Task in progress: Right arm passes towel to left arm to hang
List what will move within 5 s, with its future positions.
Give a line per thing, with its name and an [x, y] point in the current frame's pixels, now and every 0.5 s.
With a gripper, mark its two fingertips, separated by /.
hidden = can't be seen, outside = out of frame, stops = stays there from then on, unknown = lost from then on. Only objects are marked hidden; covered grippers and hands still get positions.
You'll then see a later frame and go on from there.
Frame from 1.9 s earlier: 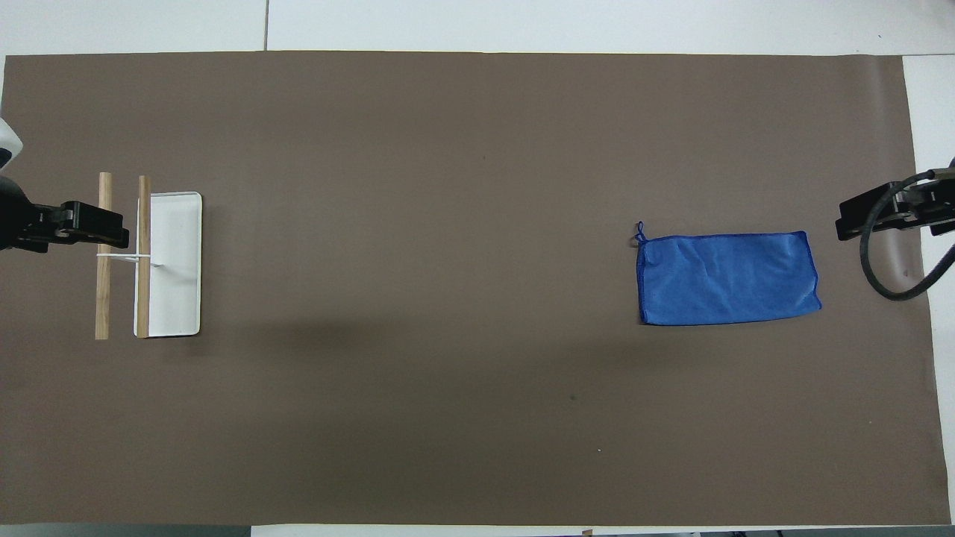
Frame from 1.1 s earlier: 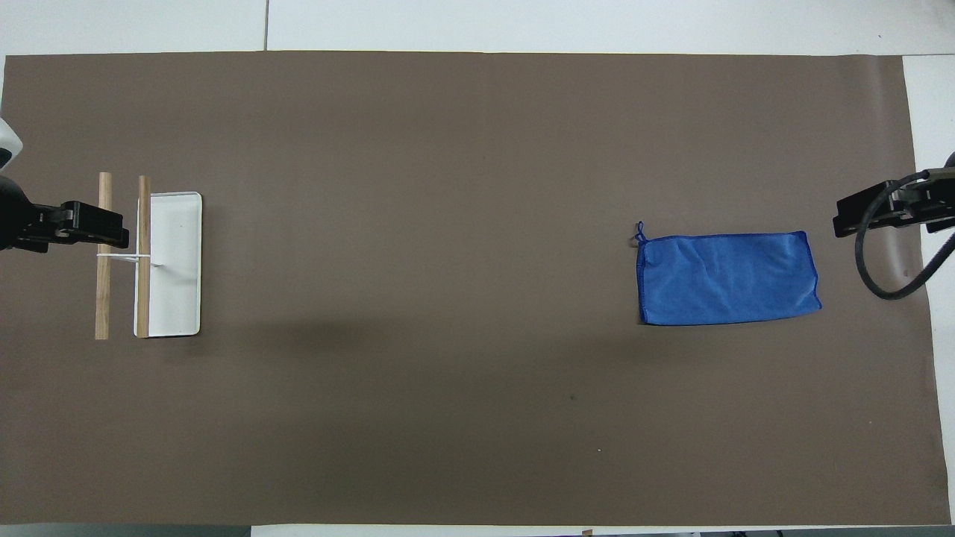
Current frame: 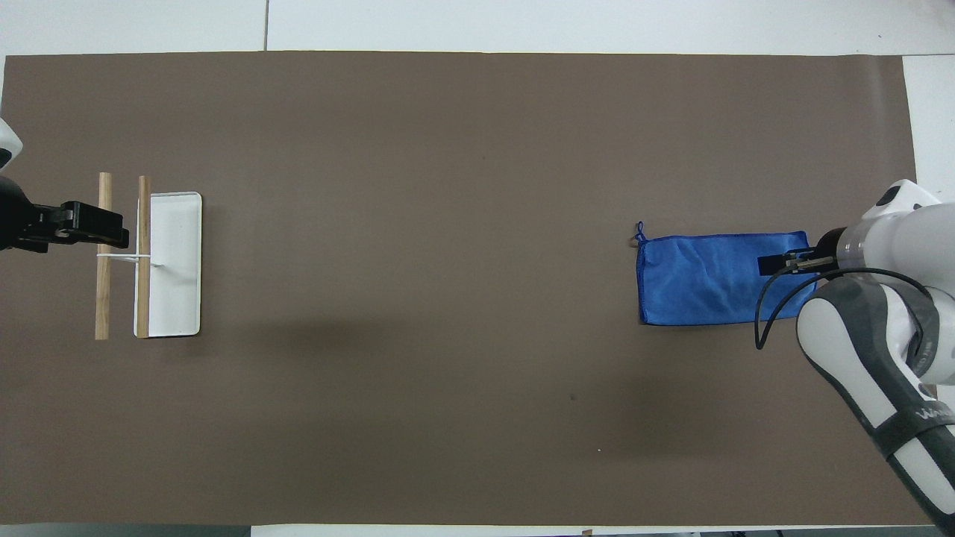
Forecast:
blue towel: [728, 277] [728, 277] [728, 276] [724, 265] [705, 239] [600, 211] [468, 194] [377, 188] [325, 191] [311, 196] [309, 197]
robot's left gripper: [110, 239]/[32, 244] [110, 239]/[32, 244] [110, 239]/[32, 244] [110, 239]/[32, 244] [110, 239]/[32, 244] [110, 239]/[32, 244] [113, 241]/[35, 246] [161, 232]/[93, 254] [245, 223]/[196, 271] [269, 207]/[259, 276] [305, 195]/[316, 260]
robot's right gripper: [814, 258]/[758, 266] [789, 258]/[737, 266] [773, 260]/[730, 266] [749, 260]/[744, 261] [752, 223]/[747, 223] [600, 197]/[597, 194] [484, 176]/[482, 170] [401, 164]/[401, 158] [334, 173]/[333, 167] stops

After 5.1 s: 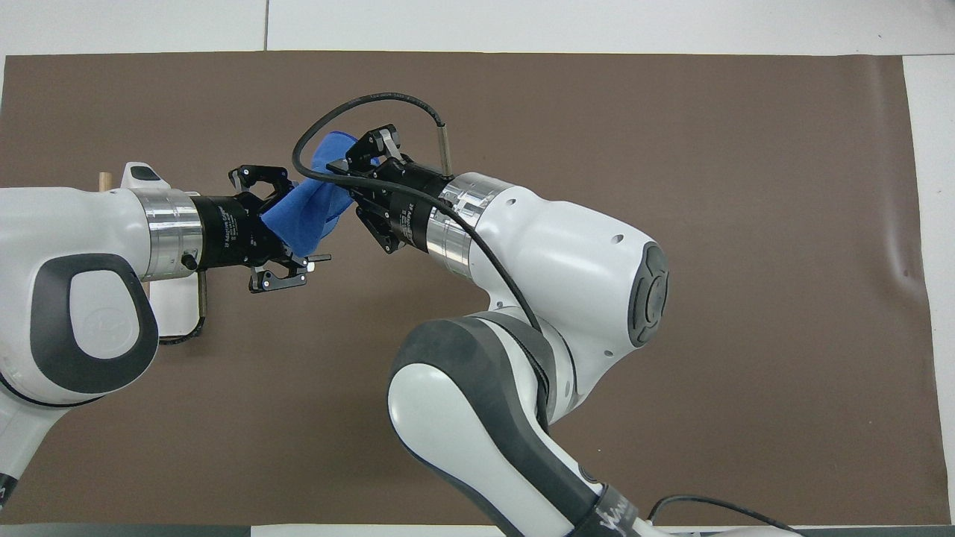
blue towel: [309, 197] [315, 192] [325, 187] [253, 192] [152, 236] [100, 250] [107, 257] [116, 259] [125, 261] [135, 258] [136, 258]
robot's left gripper: [305, 194]/[316, 255] [303, 216]/[304, 217] [292, 208]/[292, 209] [189, 190]/[189, 191] [57, 214]/[57, 215] outside [18, 257]/[18, 258] [42, 264]/[42, 267] outside [12, 173]/outside [141, 172]/[84, 200]
robot's right gripper: [332, 173]/[331, 167] [338, 169]/[337, 163] [374, 165]/[365, 134] [518, 161]/[478, 117] [689, 160]/[630, 149] [833, 209]/[755, 204] [926, 255]/[837, 244] stops

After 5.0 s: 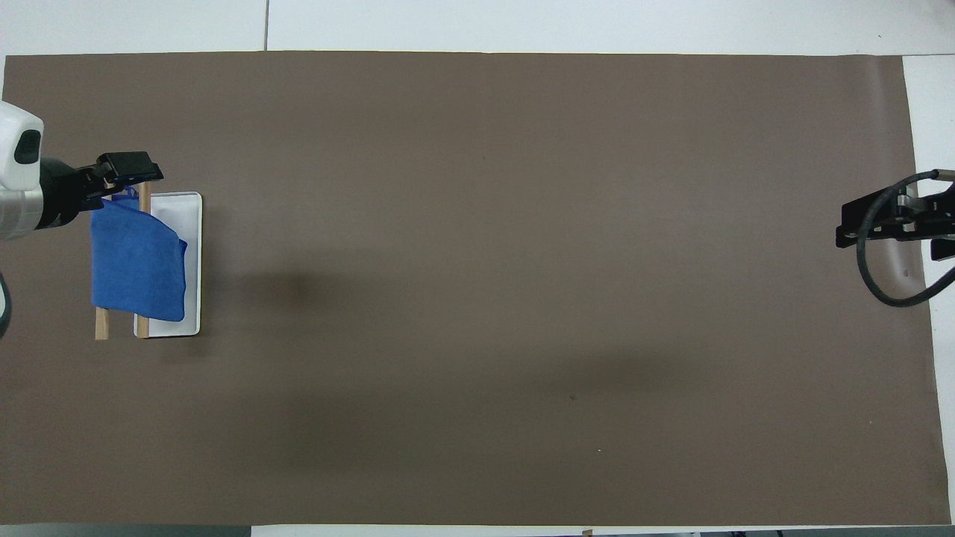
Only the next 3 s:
robot's left gripper: [147, 173]/[89, 199] [109, 190]/[35, 204] [75, 234]/outside [84, 237]/[3, 243] stops

